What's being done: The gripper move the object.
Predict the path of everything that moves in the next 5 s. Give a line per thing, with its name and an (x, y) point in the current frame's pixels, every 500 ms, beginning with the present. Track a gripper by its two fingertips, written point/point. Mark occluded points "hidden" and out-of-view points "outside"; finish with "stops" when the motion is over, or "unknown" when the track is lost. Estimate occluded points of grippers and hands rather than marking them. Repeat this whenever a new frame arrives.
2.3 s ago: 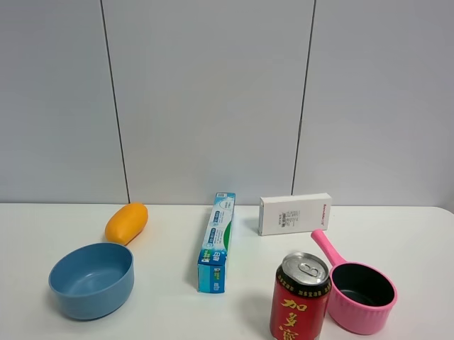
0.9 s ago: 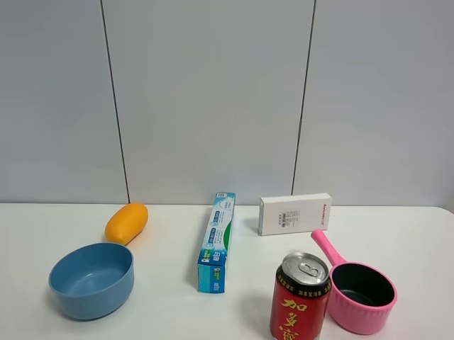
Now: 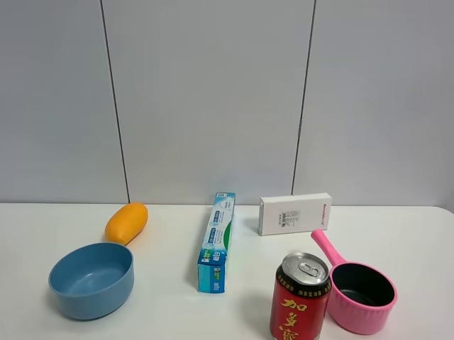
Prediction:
black robot gripper: outside outside outside outside (253, 131)/(329, 145) (267, 167)/(342, 193) (290, 232)/(364, 280) (288, 240)/(357, 290) (278, 255)/(340, 310) (277, 266)/(332, 318) (280, 276)/(327, 322)

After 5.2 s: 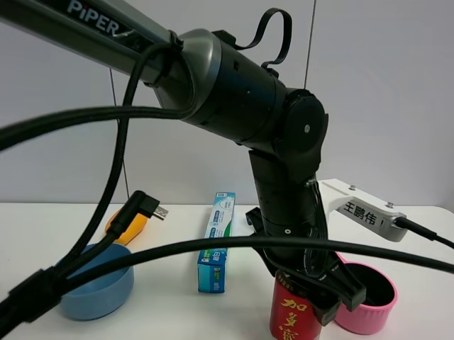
red drink can: (300, 300) (295, 272) (246, 242) (162, 211) (79, 180) (62, 213) (71, 233) (86, 238) (88, 246) (89, 255) (95, 259)
black robot gripper: (282, 281)/(324, 324) (273, 248)/(319, 289) (222, 219)/(270, 253) (138, 195)/(188, 215) (54, 170)/(105, 178) (35, 203)/(87, 208) (45, 222)/(95, 229) (60, 224)/(109, 233) (63, 232)/(111, 241) (65, 238)/(113, 248) (65, 240)/(121, 249)

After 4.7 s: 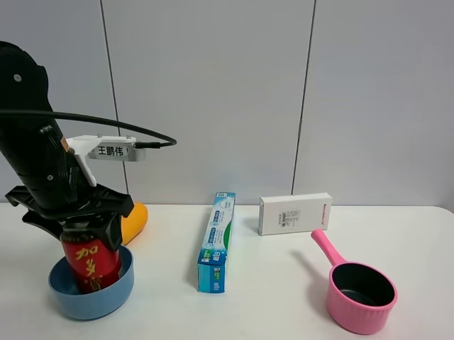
red drink can: (90, 259) (100, 259) stops
black robot gripper: (66, 241)/(114, 250) (64, 240)/(126, 249) (67, 229)/(131, 238) (41, 174)/(107, 179) (15, 145)/(42, 150) (0, 130)/(5, 134) outside outside outside outside outside

